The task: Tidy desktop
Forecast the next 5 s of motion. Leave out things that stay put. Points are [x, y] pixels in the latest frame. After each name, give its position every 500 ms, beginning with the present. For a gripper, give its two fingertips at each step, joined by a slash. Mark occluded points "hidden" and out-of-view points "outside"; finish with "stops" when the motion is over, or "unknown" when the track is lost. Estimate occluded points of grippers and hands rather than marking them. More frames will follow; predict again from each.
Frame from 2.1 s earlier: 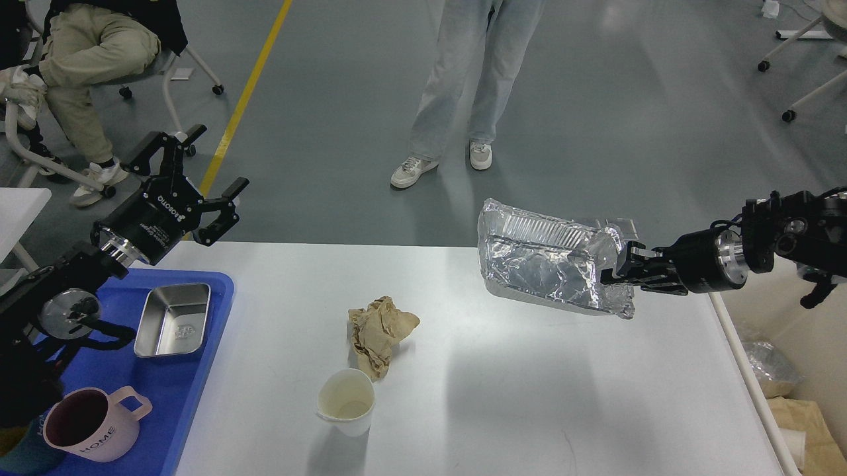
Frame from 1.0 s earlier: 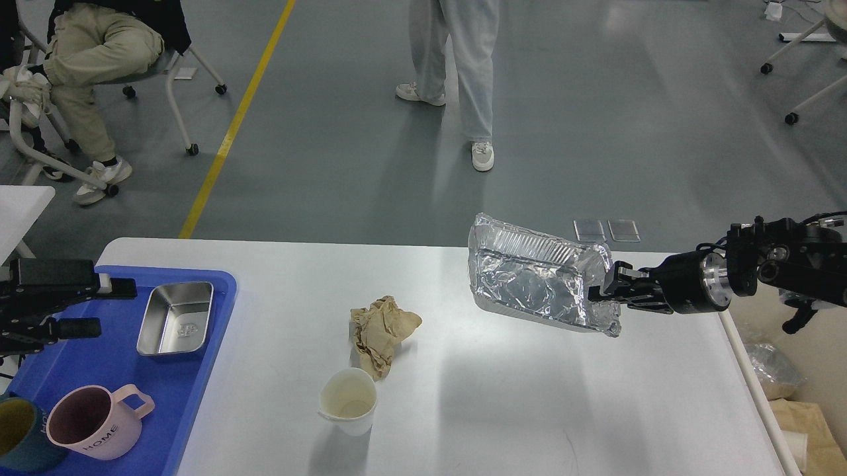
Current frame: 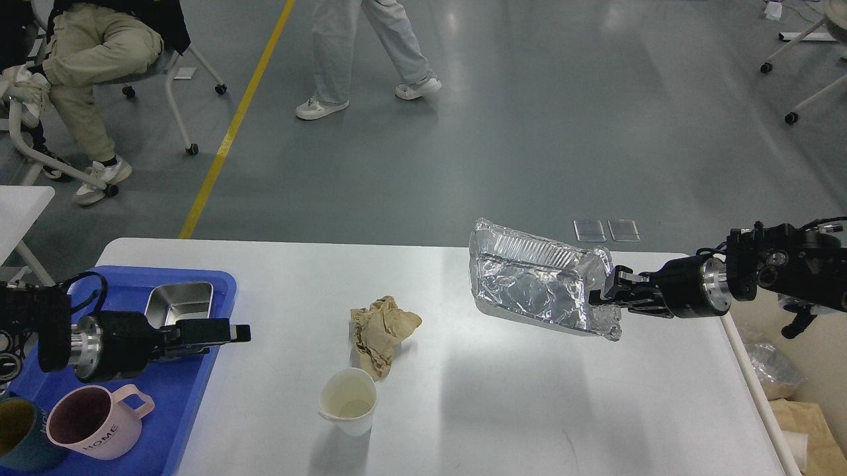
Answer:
aluminium foil tray: [544, 280] [541, 283] [540, 284] [541, 286] [543, 288] [545, 290] [544, 289] [546, 288] [548, 287] [542, 282] [515, 281]
white paper cup: [348, 402] [348, 402] [348, 402] [348, 402] [348, 402] [348, 402] [346, 399] [334, 380] [322, 360] [310, 221] [382, 171]
robot's left gripper: [257, 332]/[218, 342] [303, 340]/[265, 341] [332, 354]/[295, 344] [331, 365]/[296, 345] [359, 370]/[327, 345] [351, 377]/[321, 350] [345, 384]/[338, 376] [334, 386]/[334, 386] [317, 347]/[317, 347] [300, 212]/[300, 212] [365, 157]/[364, 156]
robot's right gripper: [585, 298]/[585, 298] [583, 299]/[583, 299] [583, 299]/[583, 299] [584, 301]/[584, 301] [584, 305]/[584, 305] [588, 305]/[588, 305] [585, 305]/[585, 305] [586, 305]/[586, 305] [590, 303]/[590, 303] [585, 299]/[585, 299] [563, 299]/[563, 299]

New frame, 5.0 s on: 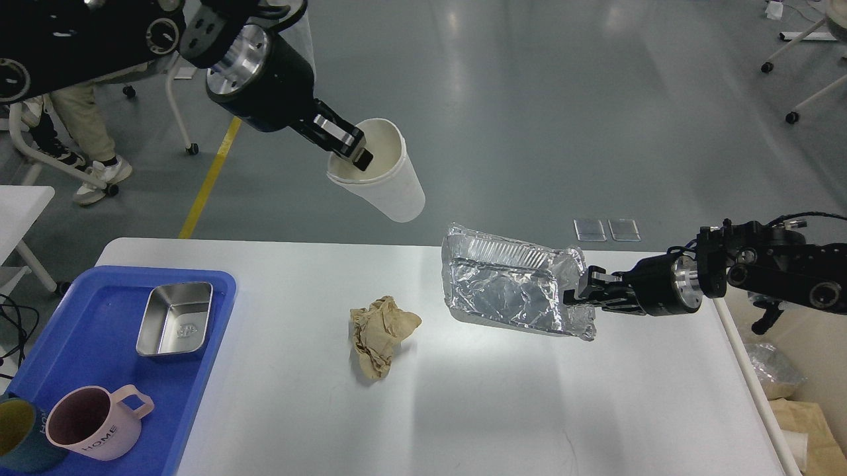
aluminium foil tray: [516, 282] [474, 269] [472, 267] [472, 271] [476, 273] [482, 279] [488, 286] [490, 290] stops
white paper cup: [379, 169] [500, 232] [510, 257] [516, 274] [524, 284] [528, 289] [532, 293] stops
robot's left gripper: [362, 156]/[361, 155] [478, 212]/[477, 211] [490, 252]/[488, 251] [504, 251]/[481, 238] [540, 232]/[497, 212] [491, 178]/[446, 165] [294, 135]/[251, 134] [252, 247]/[215, 222] [191, 240]/[149, 215] [157, 220]/[113, 197] [231, 222]/[192, 199]
robot's right gripper: [565, 299]/[565, 299] [522, 280]/[522, 280] [519, 274]/[519, 274] [521, 276]/[521, 276] [522, 277]/[522, 277] [536, 289]/[536, 289] [539, 293]/[539, 293] stops

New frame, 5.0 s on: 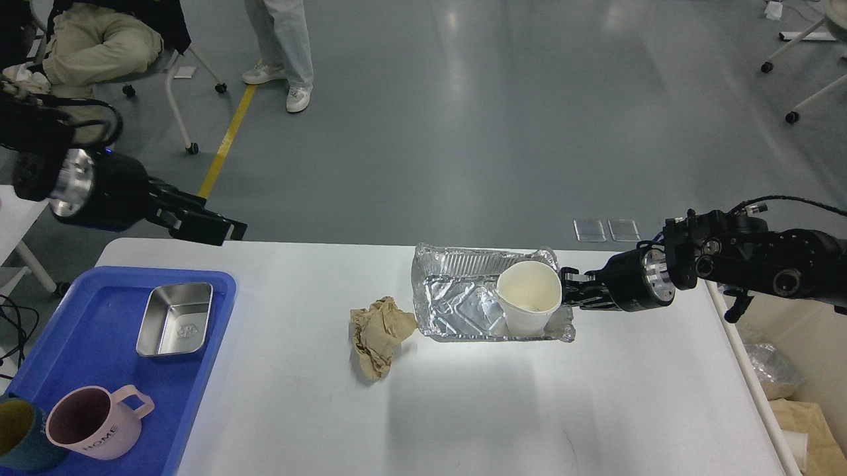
aluminium foil tray: [491, 295] [494, 288] [502, 279] [508, 272] [508, 272] [513, 271] [513, 269] [510, 266] [500, 262] [486, 256] [482, 238]
white paper cup: [529, 297] [533, 290] [539, 283] [547, 278] [547, 278] [551, 275] [552, 274] [548, 271] [539, 266] [525, 257] [523, 239]
crumpled brown paper: [381, 336] [381, 336] [381, 336] [383, 336] [400, 337] [405, 344] [416, 351] [302, 286] [313, 223] [395, 190] [435, 227]
robot's left gripper: [240, 225]/[201, 201] [327, 294]/[294, 270] [387, 318]/[355, 293] [382, 327]/[348, 304] [404, 333]/[370, 313] [400, 340]/[397, 338] [412, 346]/[412, 346] [310, 293]/[307, 292] [291, 161]/[288, 160] [400, 197]/[397, 196] [433, 224]/[428, 222]
robot's right gripper: [538, 299]/[538, 299] [543, 291]/[543, 291] [548, 284]/[548, 284] [554, 279]/[554, 279] [555, 280]/[555, 280] [560, 277]/[560, 277] [560, 276]/[560, 276] [558, 273]/[558, 273] [546, 274]/[546, 274] [534, 260]/[534, 260] [529, 241]/[529, 241]

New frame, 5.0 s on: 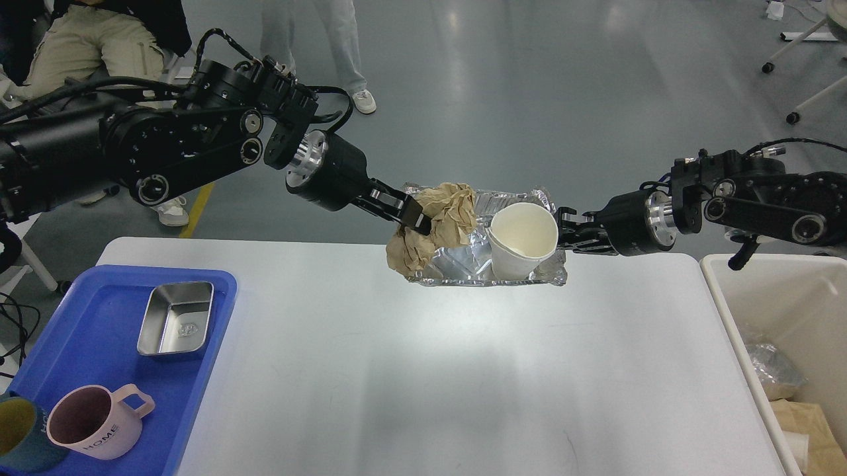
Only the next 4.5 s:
aluminium foil tray: [482, 238] [482, 239] [483, 250] [618, 259] [755, 269] [819, 308] [808, 364] [797, 417] [783, 426] [783, 426]
white paper cup: [523, 239] [525, 241] [529, 250] [655, 268] [783, 286] [844, 309] hidden hidden hidden hidden
crumpled brown paper: [433, 227] [460, 218] [458, 261] [595, 261] [735, 260] [803, 270] hidden hidden hidden hidden
robot's left gripper: [432, 224]/[427, 222] [471, 208]/[434, 198] [494, 190]/[453, 182] [436, 58]/[402, 84] [258, 40]/[250, 83] [153, 57]/[174, 104] [113, 73]/[145, 119] [113, 73]/[146, 120] [104, 63]/[143, 110] [83, 57]/[139, 99]
robot's right gripper: [530, 242]/[530, 242] [530, 243]/[530, 243] [535, 247]/[535, 247] [620, 244]/[620, 244] [776, 280]/[776, 280] outside outside outside outside [772, 139]/[734, 183]

